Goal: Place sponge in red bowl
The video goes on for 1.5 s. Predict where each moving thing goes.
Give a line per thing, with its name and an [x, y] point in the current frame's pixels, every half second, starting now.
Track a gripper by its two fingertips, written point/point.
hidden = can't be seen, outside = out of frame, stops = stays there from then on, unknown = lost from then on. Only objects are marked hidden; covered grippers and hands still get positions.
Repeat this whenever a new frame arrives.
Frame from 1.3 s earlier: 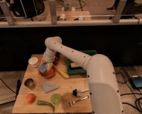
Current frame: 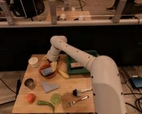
robot's right gripper: [52, 72]/[43, 62] [50, 70]/[45, 64] [50, 69]/[45, 63] [47, 64]/[47, 63]

